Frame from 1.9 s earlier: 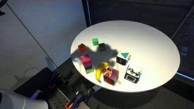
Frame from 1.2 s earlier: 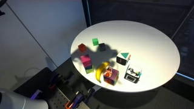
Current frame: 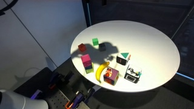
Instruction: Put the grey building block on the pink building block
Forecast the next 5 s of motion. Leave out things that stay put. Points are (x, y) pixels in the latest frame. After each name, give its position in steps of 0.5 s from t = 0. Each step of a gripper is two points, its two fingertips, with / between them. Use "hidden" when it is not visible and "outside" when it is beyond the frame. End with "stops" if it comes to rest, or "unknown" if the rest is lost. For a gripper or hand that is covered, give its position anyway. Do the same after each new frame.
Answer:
gripper: (103, 6)/(88, 4) (107, 14)/(95, 11) (103, 30)/(93, 26) (103, 37)/(94, 33) (104, 39)/(96, 35) (103, 39)/(96, 35) (104, 41)/(97, 36) (104, 45)/(99, 40) (104, 44)/(99, 40) (105, 44)/(100, 39) (106, 45)/(102, 41)

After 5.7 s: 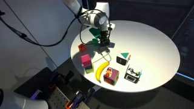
grey building block: (102, 47) (102, 47) (103, 47) (104, 46) (101, 44) (98, 42) (95, 41) (91, 43) (88, 46) (86, 50) (85, 51)
gripper: (106, 48)/(102, 43) (105, 49)/(102, 45) (105, 49)/(102, 46) (105, 46)/(103, 43) (105, 41)/(102, 39) (103, 40)/(98, 38) (99, 41)/(94, 39) (95, 44)/(90, 42) (93, 47)/(87, 45) (90, 50)/(84, 48) (89, 52)/(84, 49)

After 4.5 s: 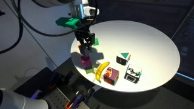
grey building block: (86, 50) (85, 51) (85, 52) (85, 53) (84, 54) stops
gripper: (90, 50)/(84, 48) (89, 52)/(84, 49) (89, 52)/(83, 49) (88, 54)/(83, 51) (88, 55)/(83, 52) (88, 55)/(83, 52) (89, 55)/(83, 52) (91, 55)/(82, 50) (93, 51)/(84, 46) (95, 43)/(86, 38) (95, 35)/(86, 31)

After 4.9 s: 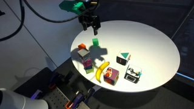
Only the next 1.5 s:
gripper: (96, 35)/(86, 31) (91, 32)/(80, 28) (88, 30)/(76, 26) (88, 24)/(76, 21)

